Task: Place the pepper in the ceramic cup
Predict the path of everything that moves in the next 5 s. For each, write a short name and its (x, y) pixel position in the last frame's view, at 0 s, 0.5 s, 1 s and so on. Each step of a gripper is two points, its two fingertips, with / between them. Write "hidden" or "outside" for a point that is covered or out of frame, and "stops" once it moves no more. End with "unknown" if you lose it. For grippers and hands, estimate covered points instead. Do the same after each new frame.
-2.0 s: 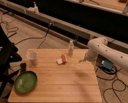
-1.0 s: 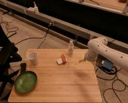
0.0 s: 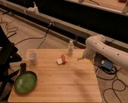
red pepper: (64, 59) (64, 59) (64, 59) (64, 59) (64, 59) (64, 59) (63, 59) (64, 57) (62, 53) (54, 49) (42, 48)
robot's right gripper: (79, 61)/(92, 64) (66, 61)/(78, 63) (63, 60)/(76, 62) (64, 56)/(76, 59) (59, 57)/(71, 58) (57, 59)/(68, 60) (61, 59)/(67, 60) (66, 59)/(66, 59) (64, 54)/(65, 54) (54, 50)/(55, 50) (41, 49)/(42, 49)

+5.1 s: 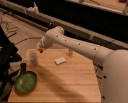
red pepper: (40, 48) (40, 47) (35, 47) (30, 48) (28, 48) (27, 48) (29, 50) (29, 51) (29, 51) (29, 52) (31, 55)
robot's right gripper: (41, 49)/(42, 49) (42, 48)/(43, 48) (37, 49)/(38, 49) (32, 50)/(33, 49) (27, 49)/(28, 49) (29, 50)/(30, 50) (31, 52)/(32, 52) (30, 53)/(32, 53) (27, 54)/(35, 52) (25, 54)/(37, 52) (25, 54)/(37, 52)

